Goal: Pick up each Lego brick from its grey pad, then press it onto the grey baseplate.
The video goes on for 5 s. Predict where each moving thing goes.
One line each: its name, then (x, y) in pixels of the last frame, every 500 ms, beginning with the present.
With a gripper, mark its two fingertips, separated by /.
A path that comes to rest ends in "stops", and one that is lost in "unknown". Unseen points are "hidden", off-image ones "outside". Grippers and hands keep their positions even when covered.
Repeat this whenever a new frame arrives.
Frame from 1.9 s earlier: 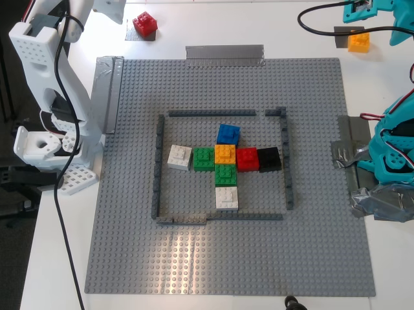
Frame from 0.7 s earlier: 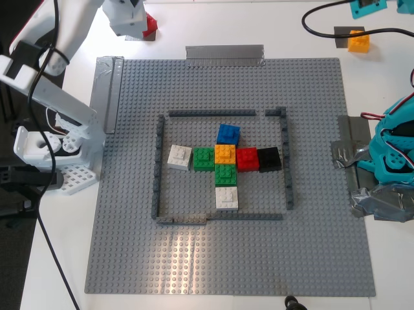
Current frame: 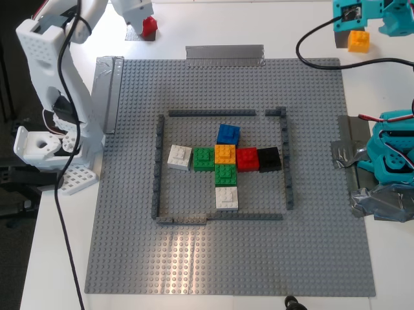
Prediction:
red Lego brick: (145, 25) (145, 25) (145, 25) (144, 25) (144, 25) (144, 24) (144, 24) (141, 27) (143, 12) (157, 38) (177, 78)
robot's left gripper: (377, 31)/(377, 21) (377, 43)/(377, 21) (363, 40)/(363, 20) (357, 48)/(356, 29) (358, 45)/(358, 26) (361, 48)/(362, 29) (360, 48)/(360, 32) (360, 43)/(360, 27) (357, 45)/(357, 31) (356, 46)/(356, 35) (358, 38)/(358, 34)
robot's right gripper: (140, 32)/(140, 32) (143, 24)/(141, 18) (149, 24)/(144, 15) (151, 23)/(146, 14) (147, 19)/(142, 10) (145, 21)/(140, 12) (145, 25)/(142, 20) (144, 25)/(142, 21) (146, 9)/(145, 4) (158, 33)/(159, 27) (171, 81)/(177, 77)

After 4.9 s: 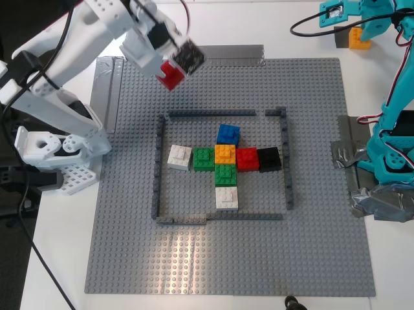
red Lego brick: (170, 75) (203, 92) (228, 102) (235, 110) (233, 116) (229, 118) (223, 119) stops
orange Lego brick: (360, 38) (361, 35) hidden hidden hidden (305, 123) (298, 158) (279, 181) (275, 190) (268, 189) (262, 186)
robot's left gripper: (357, 39)/(357, 35) (365, 32)/(364, 27) (347, 60)/(343, 56) (345, 64)/(340, 60) (344, 88)/(338, 86) (323, 116)/(317, 115) (306, 156)/(300, 155) (286, 183)/(279, 183) (280, 191)/(273, 190) (272, 192)/(265, 191) (263, 191)/(257, 191)
robot's right gripper: (166, 74)/(171, 69) (195, 94)/(201, 92) (227, 101)/(233, 100) (229, 110)/(236, 110) (224, 120)/(230, 120) (224, 117)/(230, 116) (217, 114)/(223, 114) (218, 117)/(224, 116) (218, 117)/(225, 116) (214, 118)/(222, 117) (213, 119)/(230, 117)

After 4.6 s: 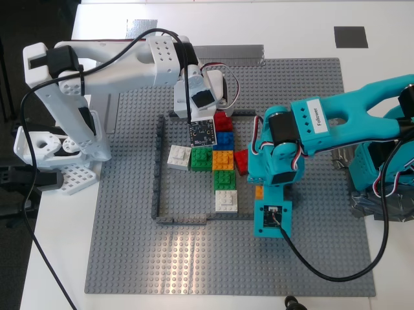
orange Lego brick: (267, 188) (261, 186) (255, 184) (251, 182) (250, 181) stops
robot's left gripper: (271, 190)/(264, 190) (263, 191)/(256, 191) (260, 192)/(253, 192) (253, 181)/(247, 182) (253, 181)/(247, 181) (250, 182)/(243, 183) (249, 179)/(243, 179) (249, 179)/(240, 179) (252, 174)/(235, 175) (249, 94)/(248, 94) (324, 7)/(324, 7)
robot's right gripper: (213, 118)/(224, 117) (212, 119)/(229, 116) (209, 91)/(227, 85) (156, 63)/(156, 62) (108, 53)/(108, 53) (113, 26)/(113, 26) (117, 12)/(118, 12) (116, 13)/(116, 13) (119, 26)/(119, 25) (126, 39)/(126, 39) (123, 35)/(123, 35)

